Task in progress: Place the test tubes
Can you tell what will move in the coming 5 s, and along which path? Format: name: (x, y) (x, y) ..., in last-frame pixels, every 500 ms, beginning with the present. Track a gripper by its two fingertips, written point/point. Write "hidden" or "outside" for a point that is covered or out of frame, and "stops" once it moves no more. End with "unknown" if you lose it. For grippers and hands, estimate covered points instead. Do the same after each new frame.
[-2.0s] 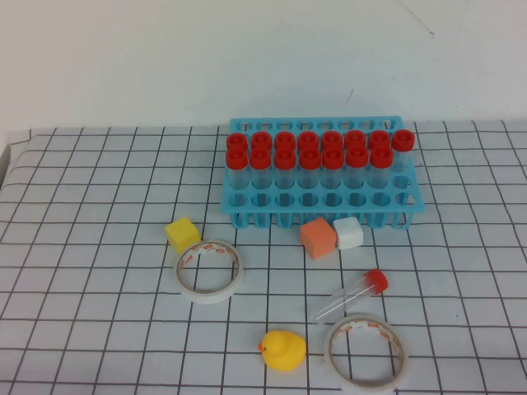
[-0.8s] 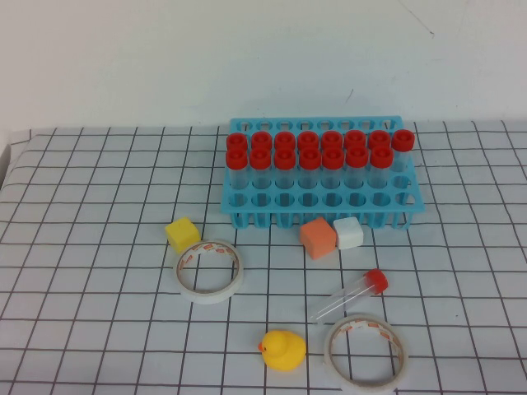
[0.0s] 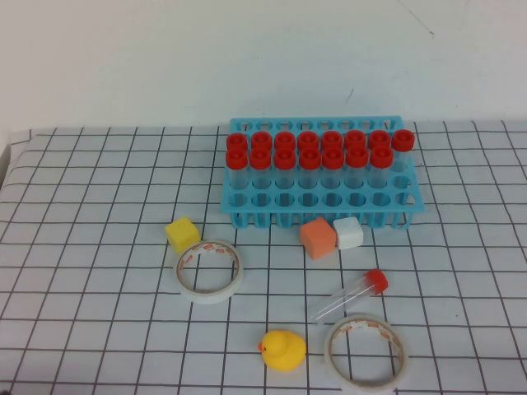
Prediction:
clear test tube with red cap: (350, 297) (350, 297) (350, 297) (350, 297) (350, 297) (350, 297) (350, 297) (350, 297) (346, 294) (342, 286) (322, 269)
left gripper: outside outside outside (144, 266)/(155, 284) (231, 264)/(248, 293) (295, 276)/(315, 303) (323, 281)/(343, 307) (329, 287)/(345, 309) (331, 290)/(341, 306) (325, 286)/(335, 300) (291, 278)/(304, 300)

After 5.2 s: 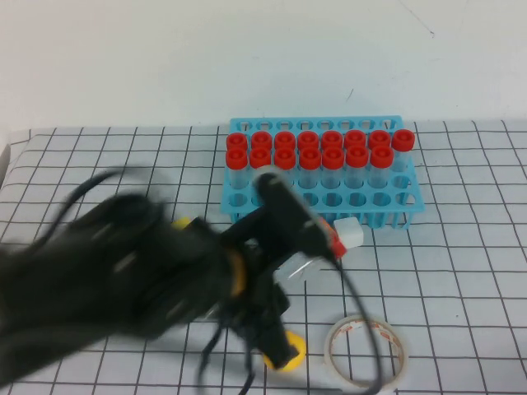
clear test tube with red cap: (310, 261) (333, 223) (358, 193) (364, 191) (371, 195) (373, 196) (386, 183) (408, 176) (429, 179) (450, 181) (456, 177)
left gripper: (272, 276)/(287, 302) (307, 247)/(332, 265) (342, 217)/(369, 233) (351, 217)/(378, 231) (357, 221)/(384, 235) (359, 221)/(386, 237) (342, 227)/(378, 252) outside outside outside outside
right gripper: outside outside (454, 211)/(480, 174) (410, 205)/(434, 165) (338, 194)/(357, 149) (340, 188)/(353, 157) (353, 170)/(363, 148) (373, 161)/(385, 140) (393, 162)/(410, 140) (413, 164)/(434, 140) (419, 159)/(442, 137)

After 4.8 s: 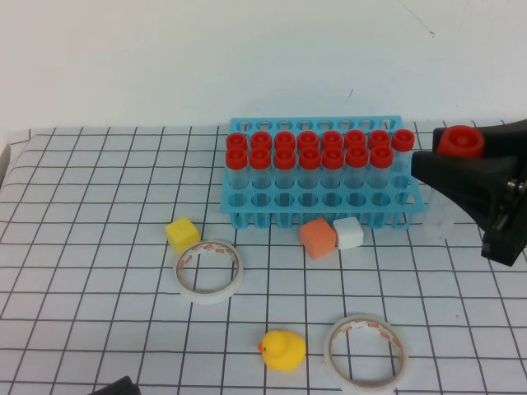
clear test tube with red cap: (450, 181) (465, 171) (517, 184) (470, 165) (424, 146) (406, 142) (408, 147) (409, 150) (409, 154) (406, 156) (406, 160)
right gripper: (413, 164)/(434, 140) (429, 153)/(453, 132) (489, 156)/(511, 146) (446, 139)/(466, 134) (402, 121)/(421, 122) (386, 117)/(405, 120) (389, 122)/(407, 126) (391, 124)/(409, 129) (392, 128)/(410, 132) (387, 134)/(406, 137) (388, 138)/(407, 141)

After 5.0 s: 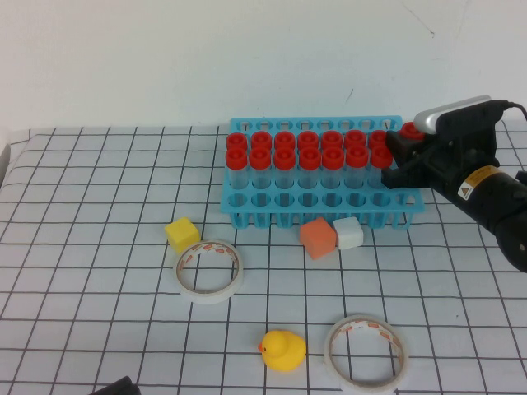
clear test tube with red cap: (406, 160) (405, 165) (404, 174) stops
right gripper: (388, 138)/(407, 141) (388, 139)/(411, 143) (387, 140)/(417, 146) outside outside outside outside outside outside outside outside

